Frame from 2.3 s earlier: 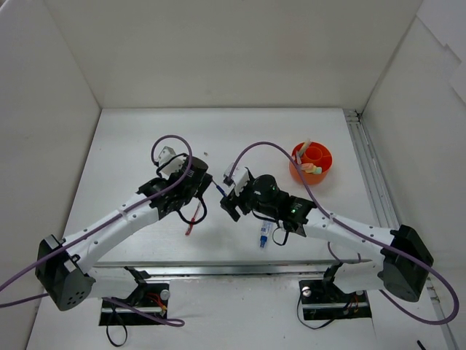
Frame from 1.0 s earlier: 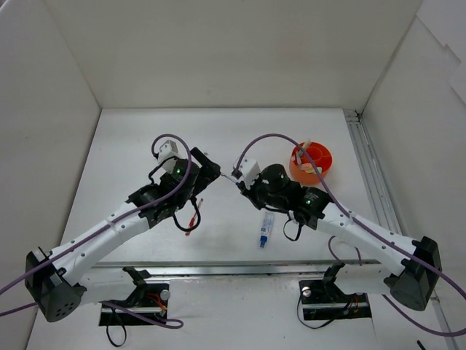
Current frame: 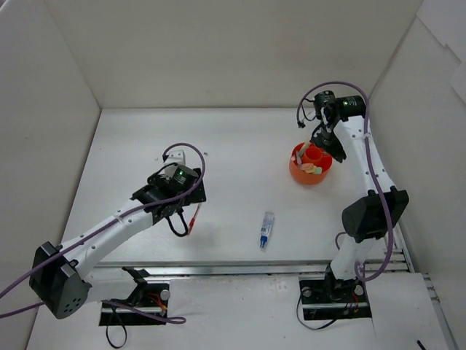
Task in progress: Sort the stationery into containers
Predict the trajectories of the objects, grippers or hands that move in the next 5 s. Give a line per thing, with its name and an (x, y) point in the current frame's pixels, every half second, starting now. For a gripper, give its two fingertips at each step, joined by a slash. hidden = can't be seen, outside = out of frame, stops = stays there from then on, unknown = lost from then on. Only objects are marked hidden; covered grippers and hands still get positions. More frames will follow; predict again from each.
red pen: (194, 217) (194, 217) (194, 217) (194, 217) (194, 217) (195, 213) (197, 208) (200, 186) hidden (200, 186) (220, 175)
robot's left gripper: (173, 196)/(199, 192) (172, 195)/(197, 192) (175, 199)/(200, 196) (176, 200)/(200, 197) (180, 211)/(203, 210) (198, 214)/(200, 214) (198, 202)/(198, 202) (199, 179)/(199, 179) (205, 187)/(205, 187) (203, 187)/(204, 187) (197, 194)/(208, 183)
robot's right gripper: (339, 161)/(340, 160) (333, 158)/(334, 157) (326, 161)/(329, 157) (321, 153)/(340, 133) (325, 150)/(357, 152) (309, 150)/(338, 152) (275, 171)/(300, 169) (224, 215)/(243, 199) (202, 202)/(219, 186) (203, 198)/(207, 194) (208, 195)/(209, 194)

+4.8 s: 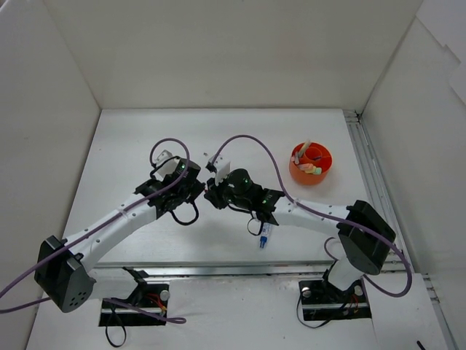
red pen: (201, 186) (240, 163) (282, 151) hidden hidden hidden hidden hidden hidden (307, 147) (307, 147)
robot's left gripper: (203, 186)/(203, 186) (187, 195)/(206, 177) (150, 193)/(172, 176) (150, 193)/(175, 181) (151, 190)/(175, 179) (156, 190)/(180, 180) (154, 189)/(178, 178) (150, 193)/(174, 182) (152, 204)/(175, 194) (153, 208)/(176, 198) (153, 208)/(176, 198)
robot's right gripper: (205, 195)/(206, 194) (225, 190)/(226, 189) (308, 152)/(309, 151) (326, 142)/(327, 140) (330, 148)/(330, 147) (327, 151)/(328, 150) (323, 155)/(327, 141) (323, 149)/(331, 122) (284, 201)/(294, 176) (258, 218)/(281, 208) (261, 218)/(277, 218)

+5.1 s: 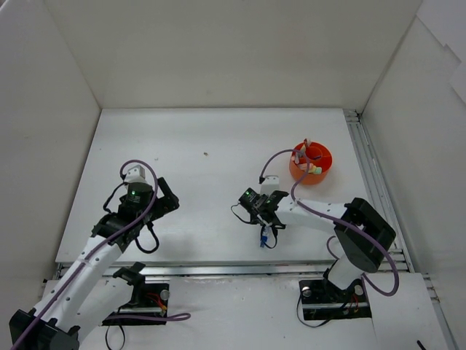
clear glue bottle with blue cap: (266, 230) (260, 226) (247, 219) (245, 219) hidden hidden (330, 142) (339, 150) (335, 149) (335, 147) (335, 152)
robot's left gripper: (154, 209)/(176, 198) (154, 209)/(177, 199) (152, 209)/(174, 199) (152, 210)/(175, 199) (154, 211)/(177, 201) (154, 209)/(178, 198) (158, 205)/(181, 195) (164, 199)/(187, 189) (168, 194)/(191, 184) stops
robot's right gripper: (261, 220)/(277, 220) (258, 222)/(264, 220) (234, 218)/(245, 208) (234, 228)/(251, 217) (249, 227)/(253, 225) (272, 191)/(276, 190) (325, 155)/(329, 157) (333, 156)/(334, 159) (332, 152)/(332, 156) (330, 150)/(329, 154) (335, 148)/(332, 152)

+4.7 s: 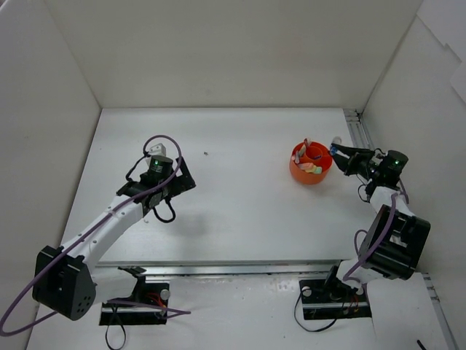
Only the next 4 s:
clear glue bottle with blue cap: (334, 146) (335, 155) (331, 162) (321, 165) (320, 166) (318, 166) stops
robot's left gripper: (171, 191)/(193, 182) (170, 191)/(193, 181) (170, 191)/(193, 181) (171, 193)/(193, 183) (172, 192)/(194, 181) (173, 192)/(195, 182) (179, 188)/(203, 181) (171, 180)/(197, 174) (138, 194)/(164, 184)
robot's right gripper: (332, 147)/(330, 150) (332, 155)/(330, 158) (329, 162)/(327, 165) (319, 161)/(317, 165) (319, 164)/(317, 167) (324, 154)/(315, 170) (331, 133)/(320, 154) (357, 136)/(380, 155) (349, 171)/(372, 188)

